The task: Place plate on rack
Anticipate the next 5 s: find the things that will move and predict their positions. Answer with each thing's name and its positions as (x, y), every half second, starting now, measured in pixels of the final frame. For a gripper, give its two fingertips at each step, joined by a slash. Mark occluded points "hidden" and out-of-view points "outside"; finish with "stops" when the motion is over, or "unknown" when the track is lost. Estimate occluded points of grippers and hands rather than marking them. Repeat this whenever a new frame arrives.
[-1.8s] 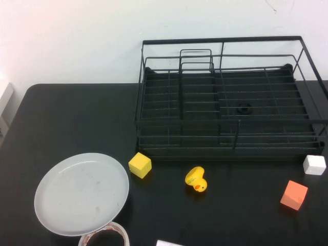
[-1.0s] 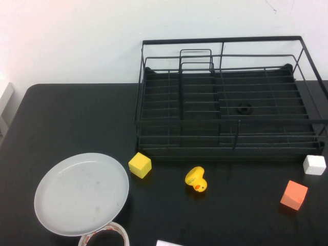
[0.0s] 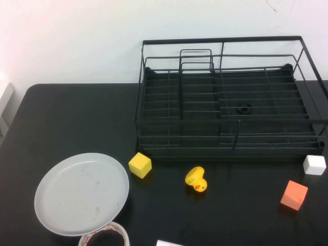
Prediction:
light grey round plate: (81, 194) (81, 194) (81, 194) (81, 194) (81, 194) (81, 194) (81, 194) (81, 194) (81, 193) (79, 175) (87, 146)
robot's left gripper: outside outside (4, 235)/(4, 235) (53, 213)/(62, 228) (81, 204)/(90, 233) (68, 219)/(75, 245) (74, 218)/(82, 242) (95, 208)/(105, 229) (99, 219)/(104, 229) (99, 204)/(99, 205) (79, 168)/(79, 169)

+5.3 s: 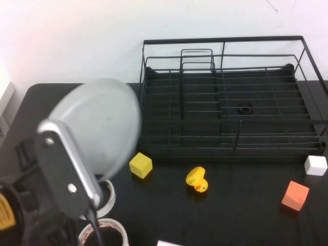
light grey round plate: (92, 131) (174, 135) (226, 145) (250, 158) (267, 169) (276, 172) (276, 151) (281, 103) (259, 35) (221, 16) (205, 31)
robot's left gripper: (100, 176)/(100, 177) (171, 186)/(172, 187) (229, 204)/(229, 204) (237, 203)/(237, 204) (250, 206)/(250, 207) (275, 222)/(275, 223) (246, 177)/(273, 210) (214, 175)/(218, 178) (107, 222)/(107, 222) outside outside
robot's right gripper: outside outside (310, 99)/(318, 103) (303, 112)/(313, 114) (300, 133)/(313, 136) (309, 146)/(313, 147) (307, 132)/(311, 132) outside outside outside (215, 9)/(216, 4)

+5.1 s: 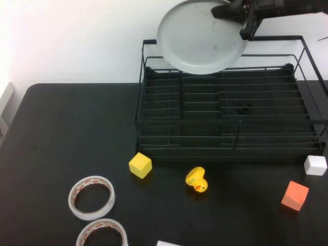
light grey round plate: (202, 36) (202, 41) (202, 45) (201, 59) (198, 74) (194, 72) stops
robot's left gripper: outside outside outside outside outside (55, 212)/(55, 212) outside (28, 198)/(29, 198) (31, 202)/(31, 202) (38, 215)/(38, 215) (38, 216)/(38, 216)
robot's right gripper: (214, 13)/(216, 8) (215, 10)/(217, 5) (211, 26)/(212, 22) (211, 31)/(212, 26) (209, 27)/(216, 12) outside outside outside outside outside outside

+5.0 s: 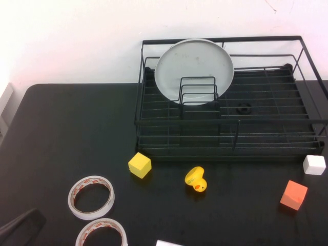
robot's left gripper: (38, 216)/(38, 216) (38, 216)/(38, 216) (37, 216)/(38, 216) (37, 216)/(38, 216) (37, 216)/(37, 216) outside outside (71, 235)/(71, 235) (2, 240)/(2, 240) outside outside

